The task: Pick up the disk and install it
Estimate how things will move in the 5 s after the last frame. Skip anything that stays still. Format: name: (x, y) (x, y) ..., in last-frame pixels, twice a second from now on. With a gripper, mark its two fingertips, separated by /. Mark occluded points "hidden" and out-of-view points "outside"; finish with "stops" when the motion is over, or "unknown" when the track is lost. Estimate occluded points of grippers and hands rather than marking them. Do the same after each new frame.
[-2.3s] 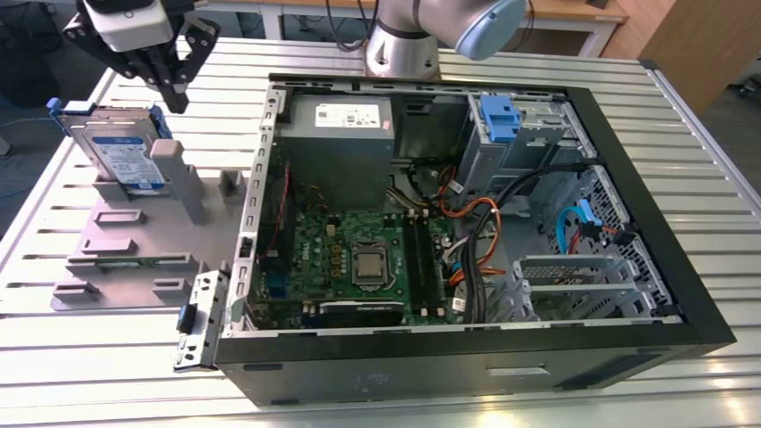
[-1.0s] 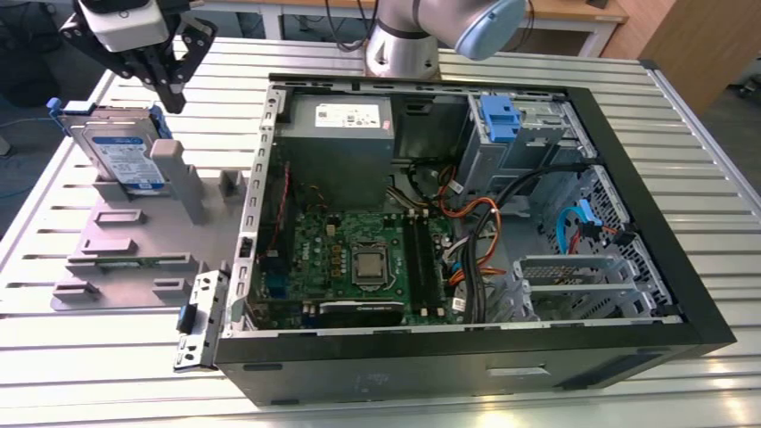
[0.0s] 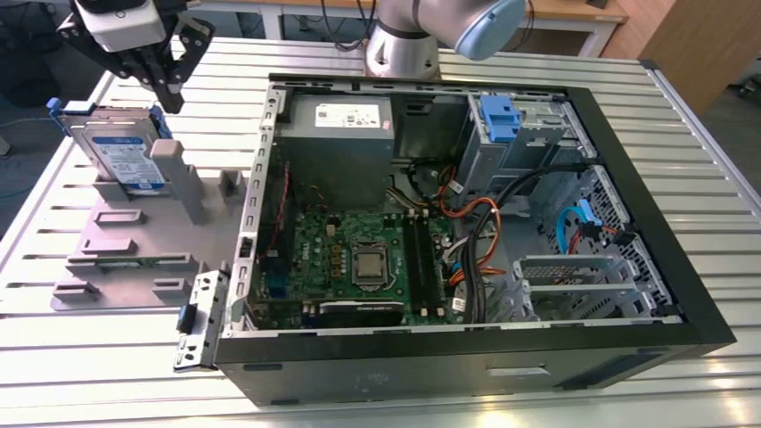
robot gripper: (169, 111)/(176, 111) (166, 112)/(174, 112) (164, 113)/(171, 113) (163, 114)/(170, 114) (162, 116)/(169, 116) (162, 118)/(169, 118) (161, 119)/(168, 119) (158, 119)/(165, 119) stops

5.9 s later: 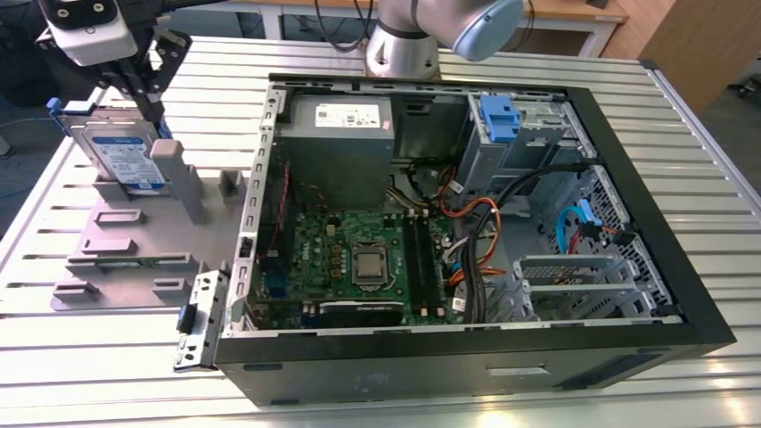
robot gripper: (150, 119)/(157, 119) (140, 121)/(148, 121) (136, 122)/(143, 121) (133, 122)/(141, 121) (129, 122)/(136, 121) (125, 122)/(132, 121) (121, 122)/(128, 121) (119, 122)/(127, 121) stops

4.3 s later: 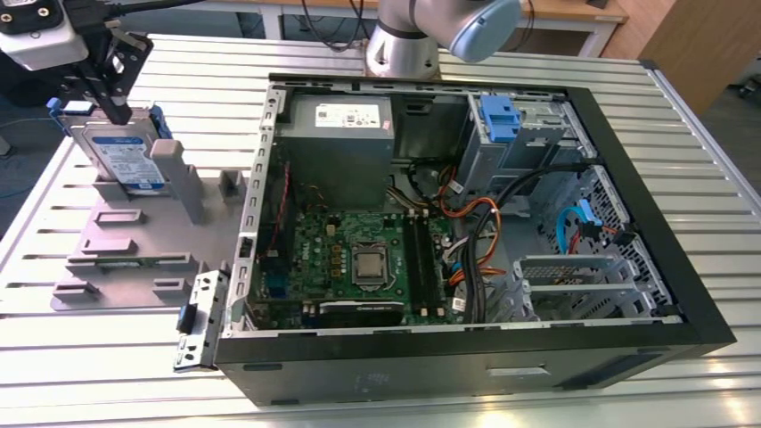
robot gripper: (117, 122)/(124, 121) (115, 122)/(122, 121) (114, 122)/(121, 121) (113, 122)/(120, 121) (112, 122)/(119, 121) (111, 122)/(118, 121) (109, 122)/(117, 121) (109, 122)/(116, 121) (108, 122)/(115, 121) (105, 123)/(112, 121) (96, 124)/(103, 123)

